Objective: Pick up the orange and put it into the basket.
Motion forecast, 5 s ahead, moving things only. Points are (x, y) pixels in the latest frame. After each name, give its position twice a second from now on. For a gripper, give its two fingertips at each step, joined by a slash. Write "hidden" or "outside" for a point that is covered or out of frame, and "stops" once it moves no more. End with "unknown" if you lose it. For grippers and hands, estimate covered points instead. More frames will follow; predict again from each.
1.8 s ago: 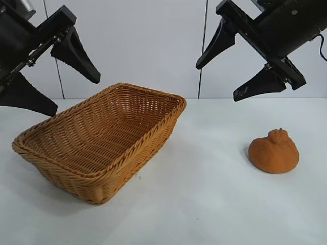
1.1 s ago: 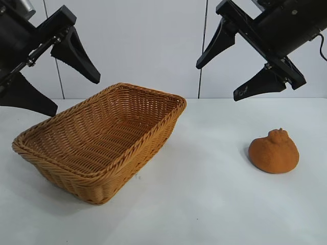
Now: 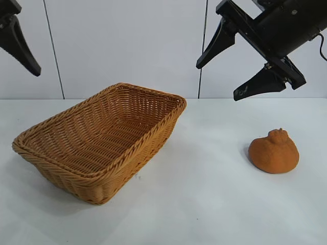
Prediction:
brown wicker basket: (100, 141) (100, 141) (100, 141) (100, 142) (102, 141) (115, 133) (129, 121) (132, 132) (138, 153) stops
left gripper: (39, 75)/(0, 104) (43, 84)/(1, 107) (58, 132)/(13, 164) (63, 167)/(22, 205) (53, 164)/(43, 184) (56, 148)/(49, 157) (61, 128)/(49, 129) (66, 130)/(53, 129) (73, 153)/(61, 151) (89, 127)/(45, 137) (57, 70)/(9, 75)

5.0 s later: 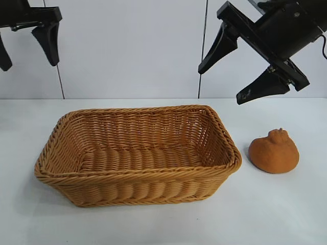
orange with knobbed top: (274, 153) (274, 153) (274, 153) (274, 153) (274, 153) (274, 153) (274, 153) (276, 142) (279, 66) (200, 65) (169, 110)
right gripper: (200, 72)/(238, 102) (200, 73)/(238, 102) (208, 70)/(248, 95) (222, 63)/(265, 83) (237, 56)/(282, 71) (270, 79)/(317, 92) (258, 137)/(301, 148) (274, 138)/(292, 133) (276, 63)/(298, 56) (196, 61)/(218, 53) (158, 106)/(187, 103)

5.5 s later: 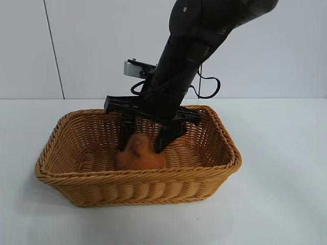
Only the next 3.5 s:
right gripper: (121, 150)/(157, 152) (174, 116)/(214, 117) (226, 83)/(270, 82) (262, 64)/(309, 65) (269, 63)/(317, 67) outside outside outside

